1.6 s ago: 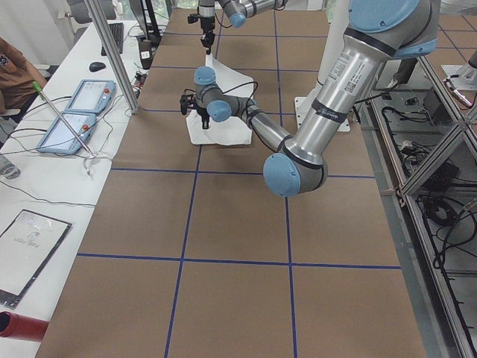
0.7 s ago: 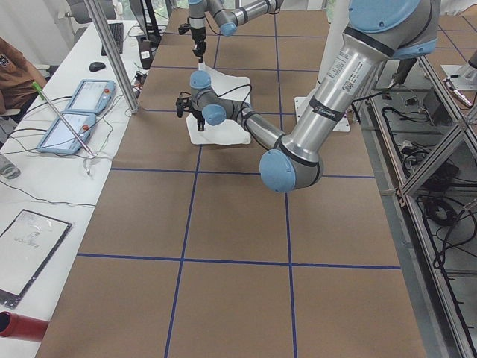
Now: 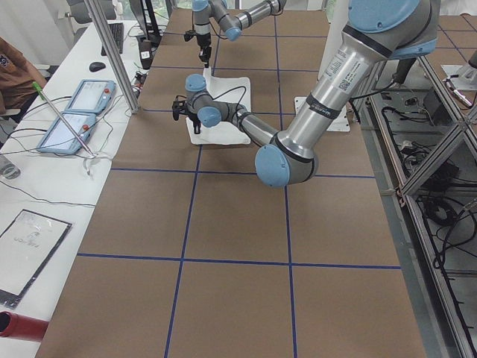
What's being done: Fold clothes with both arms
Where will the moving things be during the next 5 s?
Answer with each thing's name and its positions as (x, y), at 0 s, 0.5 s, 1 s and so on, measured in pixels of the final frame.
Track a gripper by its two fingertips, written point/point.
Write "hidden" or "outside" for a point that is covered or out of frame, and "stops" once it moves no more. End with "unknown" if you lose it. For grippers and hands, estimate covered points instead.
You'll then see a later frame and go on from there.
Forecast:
white cloth: (220, 110) (220, 111) (221, 111) (221, 111) (221, 111) (223, 109) (228, 104) (234, 100) (245, 97) (256, 95) (262, 93)
robot's left gripper: (198, 134)/(198, 132) (192, 140)/(192, 129) (190, 136)/(190, 121) (191, 133)/(191, 117) (192, 131)/(191, 116) (192, 131)/(191, 116) (192, 131)/(191, 115) (192, 129)/(191, 113) (194, 126)/(193, 111) (201, 123)/(200, 107) (236, 118)/(232, 103)
robot's right gripper: (208, 68)/(208, 68) (206, 68)/(209, 64) (219, 66)/(223, 60) (239, 77)/(242, 70) (244, 82)/(247, 74) (246, 83)/(248, 79) (248, 78)/(248, 78) (266, 71)/(266, 71) (293, 73)/(293, 73) (300, 73)/(300, 72) (279, 70)/(282, 64)

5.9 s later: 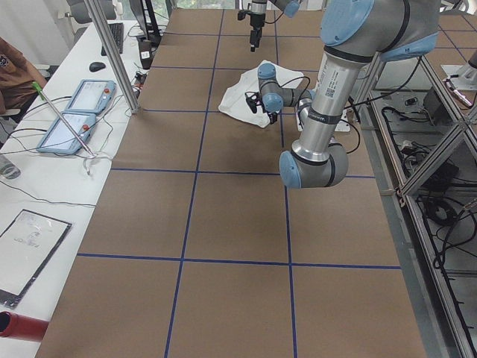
white cloth: (260, 94) (259, 94) (257, 93) (254, 94) (242, 99) (230, 104) (224, 106) (219, 107) (215, 108) stops
robot's left gripper: (272, 124)/(265, 113) (269, 126)/(264, 119) (265, 120)/(265, 120) (248, 116)/(248, 116) (222, 115)/(222, 115) (190, 120)/(190, 119) (176, 115)/(176, 115) (171, 119)/(171, 116) (171, 124)/(171, 110) (189, 131)/(189, 115) (220, 120)/(220, 104)
robot's right gripper: (253, 52)/(257, 48) (252, 52)/(256, 48) (252, 52)/(256, 48) (251, 52)/(255, 47) (249, 50)/(254, 46) (249, 51)/(254, 46) (247, 51)/(252, 47) (246, 52)/(250, 47) (241, 58)/(244, 53) (235, 68)/(236, 60) (227, 82)/(227, 71)

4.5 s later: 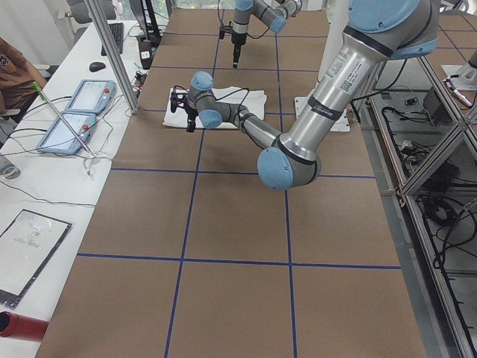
robot's left gripper: (190, 131)/(190, 114) (221, 120)/(221, 104) (232, 118)/(232, 102) (233, 119)/(233, 103) (235, 119)/(235, 103) stops
robot's right gripper: (235, 69)/(236, 60) (227, 83)/(226, 72) (221, 93)/(221, 81) (224, 99)/(223, 88) (226, 99)/(225, 87) stops

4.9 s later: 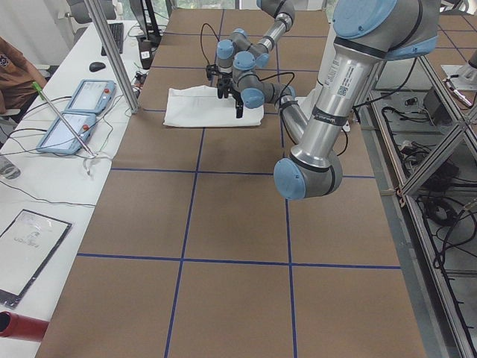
robot's left gripper: (238, 117)/(238, 102) (238, 117)/(238, 102) (239, 118)/(239, 102) (240, 118)/(240, 102) (241, 117)/(241, 101) (241, 116)/(241, 100) (242, 115)/(241, 100) (244, 118)/(243, 102) (245, 118)/(245, 103) (248, 119)/(248, 103) (262, 122)/(259, 108)
robot's right gripper: (226, 97)/(226, 85) (226, 96)/(225, 84) (226, 95)/(225, 83) (225, 91)/(225, 79) (227, 82)/(225, 71) (227, 78)/(225, 67) (234, 84)/(232, 73) (243, 90)/(241, 79) (249, 85)/(247, 73) (255, 78)/(252, 67) (253, 80)/(251, 70)

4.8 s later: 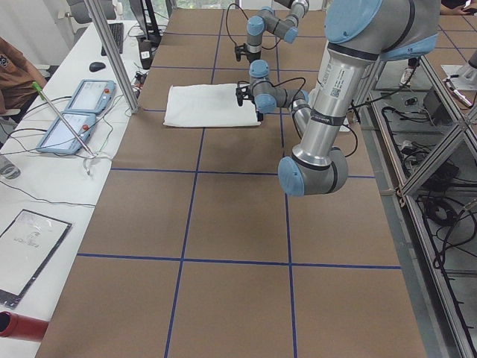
robot's left gripper: (259, 121)/(257, 106) (261, 125)/(258, 111) (260, 125)/(257, 114) stops
robot's right gripper: (254, 80)/(252, 69) (253, 79)/(251, 69) (253, 78)/(251, 69) (253, 78)/(251, 68) (253, 78)/(252, 68) (257, 82)/(259, 73) (257, 90)/(263, 81) (256, 94)/(263, 85) (255, 99)/(262, 90) stops

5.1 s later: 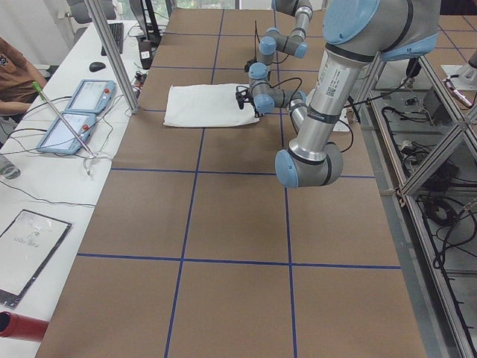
white cloth: (214, 106) (214, 106) (214, 106) (215, 106) (216, 105) (217, 105) (221, 104) (228, 104) (243, 106) (248, 107) (244, 108)
robot's left gripper: (257, 117)/(257, 117) (257, 117)/(257, 117) (257, 117)/(257, 117) (257, 117)/(257, 117) (257, 118)/(257, 117) (257, 118)/(257, 117) (259, 115)/(259, 114) (271, 111)/(271, 110) (291, 108)/(291, 108) (298, 103)/(298, 102) (269, 100)/(269, 99)
robot's right gripper: (257, 98)/(264, 90) (259, 99)/(266, 90) (259, 99)/(267, 90) (260, 99)/(267, 91) (262, 98)/(265, 94) (263, 95)/(263, 94) (264, 93)/(265, 92) (274, 88)/(275, 88) (292, 84)/(292, 83) (292, 81)/(292, 80) (270, 79)/(270, 78)

